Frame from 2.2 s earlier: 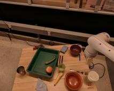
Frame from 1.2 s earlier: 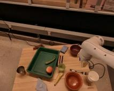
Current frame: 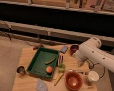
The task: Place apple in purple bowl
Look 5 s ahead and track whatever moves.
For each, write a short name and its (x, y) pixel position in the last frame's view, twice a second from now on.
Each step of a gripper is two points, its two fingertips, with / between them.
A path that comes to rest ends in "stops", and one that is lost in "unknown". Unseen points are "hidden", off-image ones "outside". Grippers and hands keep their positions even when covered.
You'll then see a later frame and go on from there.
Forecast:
robot's right gripper: (78, 67)/(73, 56) (77, 66)/(72, 55) (74, 66)/(68, 55) (71, 66)/(66, 55) (69, 64)/(64, 54) (64, 62)/(59, 53) (61, 62)/(55, 53) (60, 61)/(54, 53) (57, 61)/(50, 54) (57, 61)/(51, 54) (58, 62)/(49, 53)

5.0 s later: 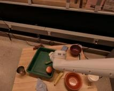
robot's right gripper: (58, 62)/(49, 53) (58, 62)/(49, 53) (51, 62)/(44, 52) (48, 65)/(45, 53) (49, 68)/(48, 55) (49, 70)/(49, 57) (47, 71)/(48, 58) (47, 73)/(48, 60) (47, 75)/(49, 62) (48, 76)/(51, 63) (49, 75)/(51, 65)

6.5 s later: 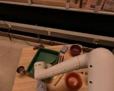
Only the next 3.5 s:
red apple: hidden hidden hidden hidden (51, 66) (54, 64) (59, 65) (65, 64)
robot's right gripper: (50, 71)/(50, 70) (49, 72)/(50, 70) (49, 72)/(50, 70) (49, 71)/(50, 70) (50, 68)/(51, 67) (53, 67)/(53, 65) (58, 66)/(59, 65) (66, 65)/(66, 64)

